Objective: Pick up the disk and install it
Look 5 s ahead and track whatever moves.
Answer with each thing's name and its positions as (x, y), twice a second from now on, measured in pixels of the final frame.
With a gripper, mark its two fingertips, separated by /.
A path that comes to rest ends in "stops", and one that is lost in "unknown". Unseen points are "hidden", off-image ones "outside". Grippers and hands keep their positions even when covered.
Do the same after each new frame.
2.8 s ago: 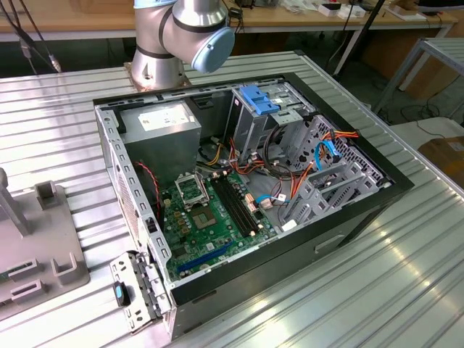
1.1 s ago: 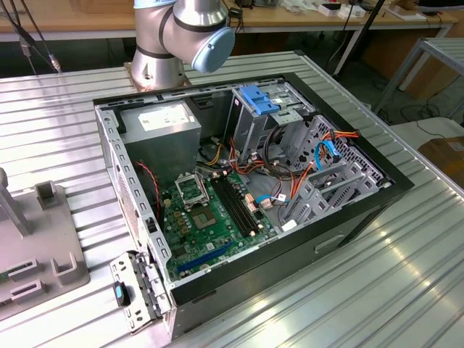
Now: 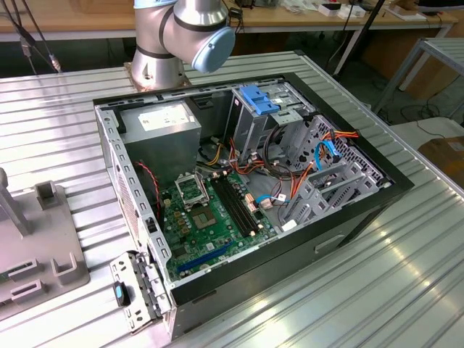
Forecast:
hard disk in blue caddy: hidden hidden hidden (1, 121) (3, 111) (4, 106) (4, 104) (4, 102) (5, 97) (13, 76) (30, 66)

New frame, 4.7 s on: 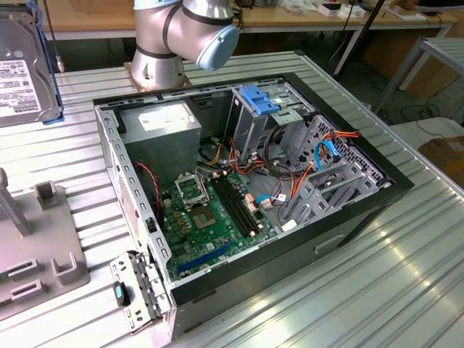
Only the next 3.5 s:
hard disk in blue caddy: (17, 67) (38, 65) (56, 63) (70, 61) (95, 59) (122, 57) (150, 55) (177, 53)
gripper: outside outside (28, 30)/(32, 42) (48, 29)/(53, 41) (77, 28)/(82, 39) (107, 26)/(114, 37) (136, 25)/(143, 35) (160, 24)/(168, 34)

